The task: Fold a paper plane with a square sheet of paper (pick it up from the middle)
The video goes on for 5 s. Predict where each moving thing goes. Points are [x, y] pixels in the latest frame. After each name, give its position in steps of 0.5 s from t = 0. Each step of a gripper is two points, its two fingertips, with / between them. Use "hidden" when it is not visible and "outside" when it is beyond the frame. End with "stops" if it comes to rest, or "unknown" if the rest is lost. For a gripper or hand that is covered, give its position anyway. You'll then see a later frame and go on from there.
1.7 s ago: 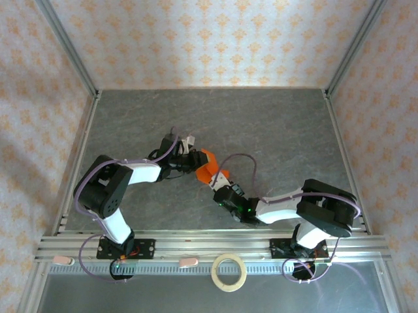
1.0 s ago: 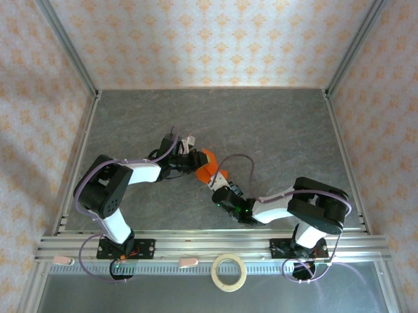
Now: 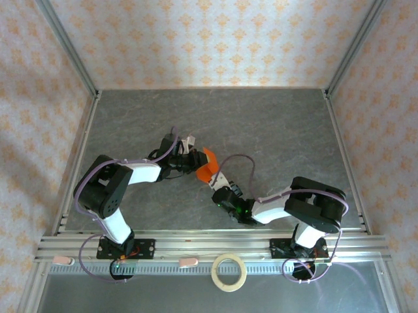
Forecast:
robot's left gripper: [208, 162]/[210, 161] [208, 162]/[210, 161] [208, 162]/[210, 161] [208, 162]/[210, 161] [208, 162]/[210, 161] [208, 162]/[210, 161] [208, 162]/[210, 161] [208, 162]/[210, 161] [208, 162]/[210, 161] [203, 163]/[210, 157] [192, 156]/[202, 149]

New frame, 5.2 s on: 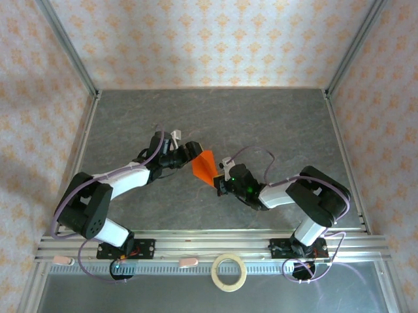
robot's left gripper: [192, 157]/[202, 150] [196, 163]/[205, 156] [199, 162]/[203, 158] [201, 160]/[201, 160] stops

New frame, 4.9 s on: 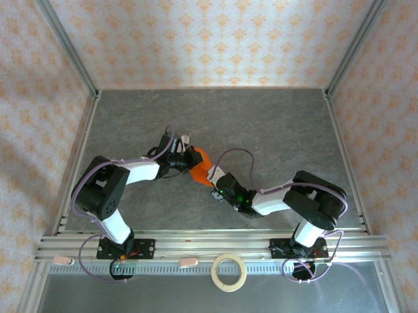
robot's left gripper: [203, 160]/[203, 159] [193, 159]/[202, 152] [188, 157]/[197, 150] [189, 159]/[197, 153] [198, 160]/[198, 160] [204, 164]/[204, 164] [203, 164]/[203, 163] [204, 164]/[204, 164] stops

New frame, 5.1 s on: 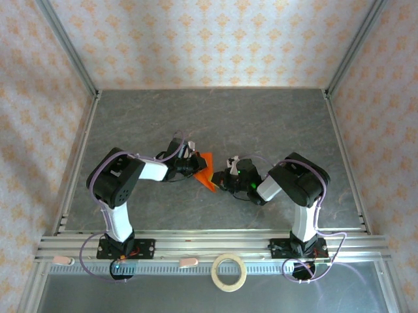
robot's right gripper: [209, 180]/[209, 180] [209, 180]/[210, 180] [211, 182]/[212, 183] [210, 185]/[212, 186] [211, 187]/[212, 187] [213, 190]/[213, 191] [214, 192]/[215, 192] [214, 182]/[214, 182] [203, 178]/[203, 178] [208, 183]/[208, 183] [213, 188]/[213, 188]

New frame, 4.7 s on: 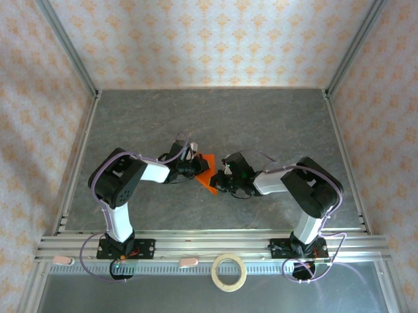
orange paper sheet: [206, 171] [206, 172] [206, 172] [206, 172] [206, 172] [205, 172] [207, 175] [209, 178] stops
robot's right gripper: [210, 185]/[210, 185] [216, 190]/[216, 190] [206, 181]/[206, 181] [213, 194]/[213, 194] [216, 193]/[216, 193] [204, 179]/[204, 179] [212, 186]/[212, 186] [214, 189]/[214, 189] [215, 186]/[215, 186] stops

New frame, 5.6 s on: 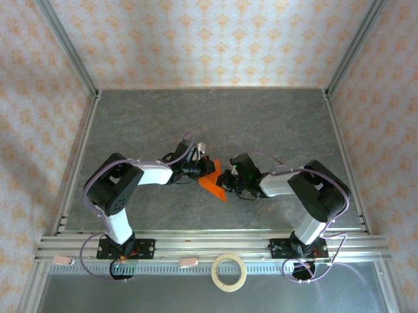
robot's left gripper: [215, 169]/[216, 169] [210, 167]/[210, 167] [205, 160]/[205, 160] [196, 152]/[196, 152] [212, 169]/[212, 168] stops
robot's right gripper: [217, 184]/[217, 184] [217, 184]/[217, 184] [217, 183]/[218, 183] [217, 183]/[217, 183] [217, 182]/[217, 183] [214, 180]/[214, 180] [220, 190]/[220, 190] [221, 187]/[222, 187] [224, 196]/[224, 196] [229, 198]/[229, 199] [224, 193]/[229, 197]

